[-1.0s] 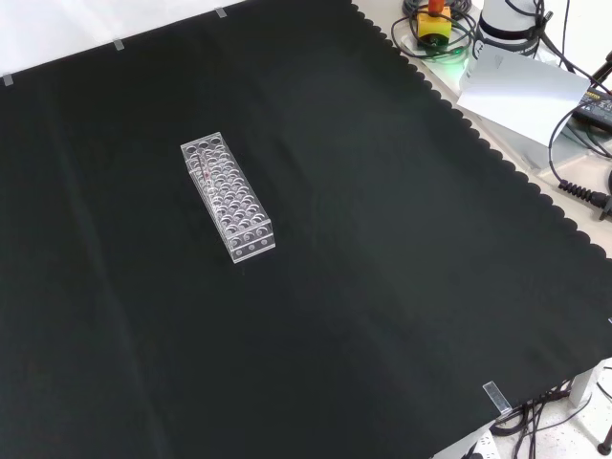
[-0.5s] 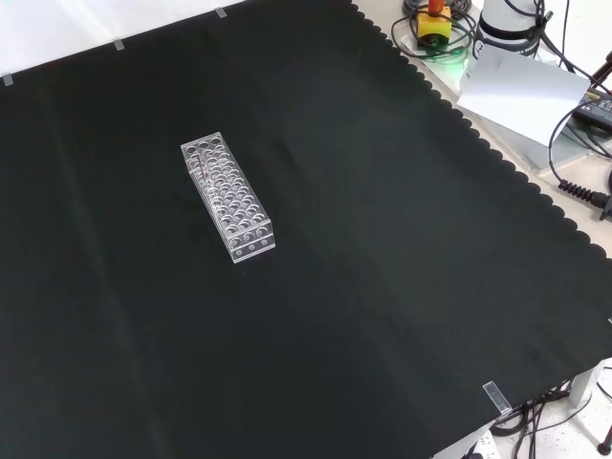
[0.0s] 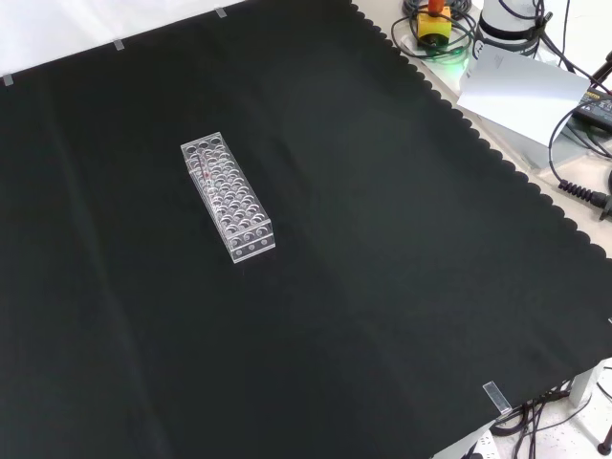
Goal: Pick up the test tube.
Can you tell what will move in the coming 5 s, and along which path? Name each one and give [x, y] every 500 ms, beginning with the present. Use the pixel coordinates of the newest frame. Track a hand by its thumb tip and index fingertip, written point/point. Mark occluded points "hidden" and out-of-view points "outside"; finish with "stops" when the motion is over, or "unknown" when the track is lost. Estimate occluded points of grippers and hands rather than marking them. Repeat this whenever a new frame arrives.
white five-fingered robot hand: outside outside [280, 32]/[197, 13] [261, 70]/[181, 58] [239, 101]/[171, 97] [224, 129]/[164, 130] [225, 146]/[175, 151] [229, 161]/[184, 167] [226, 166]/[189, 171] [221, 169]/[193, 172] [216, 172]/[198, 173]

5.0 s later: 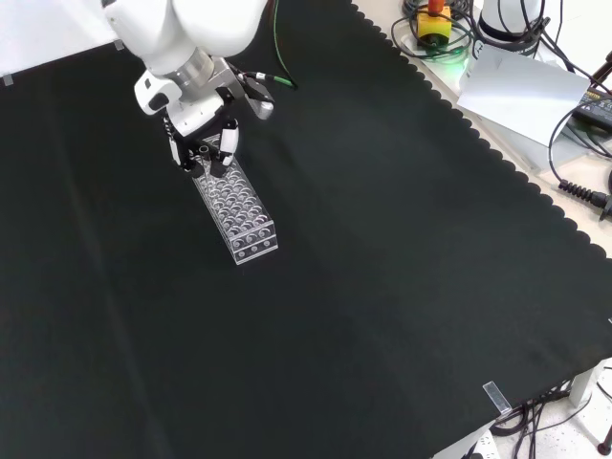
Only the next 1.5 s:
clear glass test tube: [211, 185] [200, 164] [189, 143] [180, 126]
white five-fingered robot hand: [216, 172]/[198, 173] [206, 153]/[188, 153] [196, 135]/[177, 132] [188, 120]/[169, 116]

